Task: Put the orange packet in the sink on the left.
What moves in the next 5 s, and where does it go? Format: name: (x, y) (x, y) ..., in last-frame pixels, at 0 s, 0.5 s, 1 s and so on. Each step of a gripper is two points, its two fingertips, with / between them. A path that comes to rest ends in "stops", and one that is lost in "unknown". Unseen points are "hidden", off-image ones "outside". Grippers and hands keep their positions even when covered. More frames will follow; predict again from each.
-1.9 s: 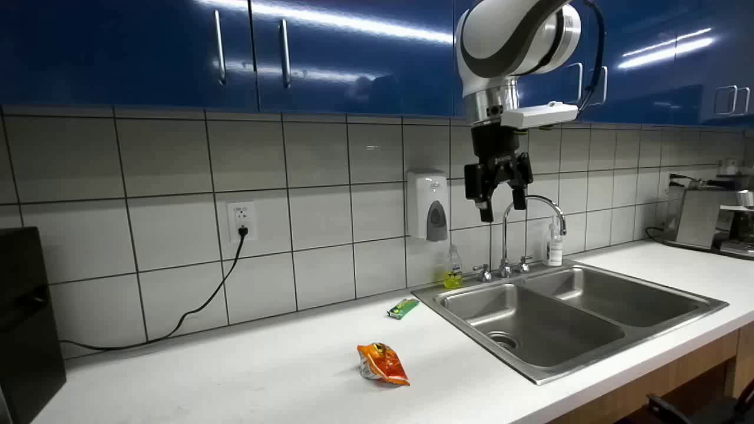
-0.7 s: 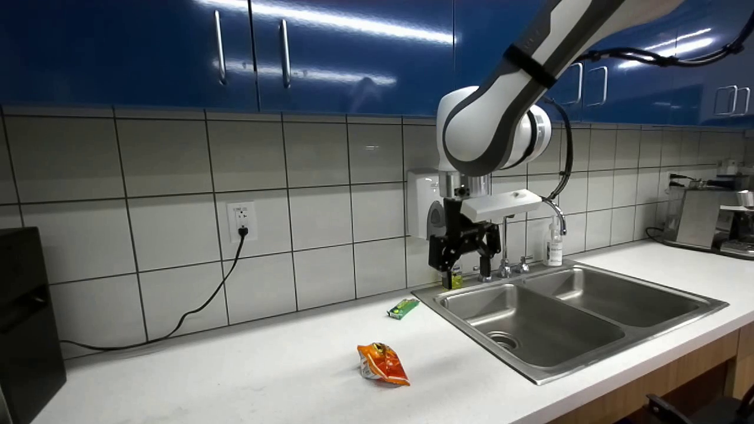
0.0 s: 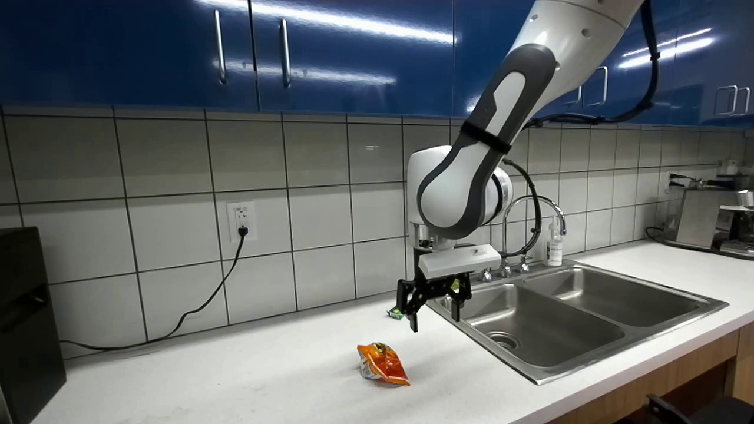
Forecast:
orange snack packet: (383, 365) (383, 365) (383, 365) (384, 365) (386, 364) (388, 363) (392, 361) (402, 340) (417, 320) (444, 310) (482, 298)
gripper: (453, 318)/(416, 329) (429, 327)/(392, 336) (414, 334)/(377, 343) (408, 340)/(372, 349) (398, 350)/(381, 354) (390, 353)/(390, 353) (393, 352)/(393, 352) (400, 329)/(400, 329) (415, 310)/(415, 310) (443, 299)/(442, 299) (479, 288)/(478, 288)

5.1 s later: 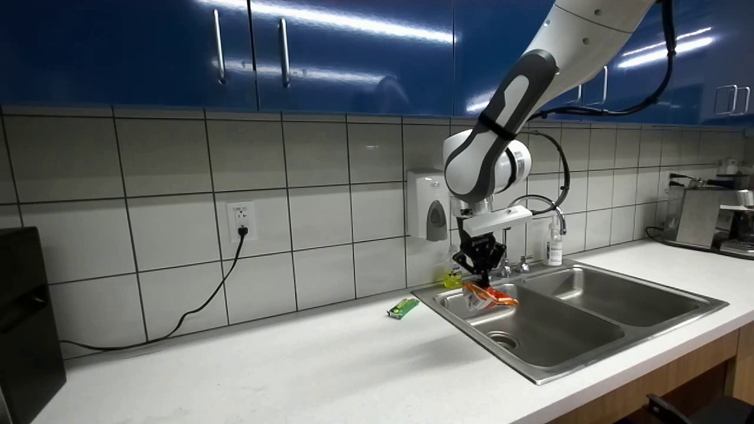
orange snack packet: (487, 297) (509, 302) (532, 307) (550, 315) (550, 335) (548, 352) (541, 354) (535, 351) stops
gripper: (484, 287)/(484, 287) (524, 279)/(524, 279) (543, 285)/(543, 285) (549, 306)/(549, 306) (548, 327)/(547, 327) (545, 343)/(545, 343) (541, 345)/(538, 346) (536, 317)/(519, 324) (535, 279)/(510, 289) (539, 271)/(511, 280) (548, 272)/(517, 282)

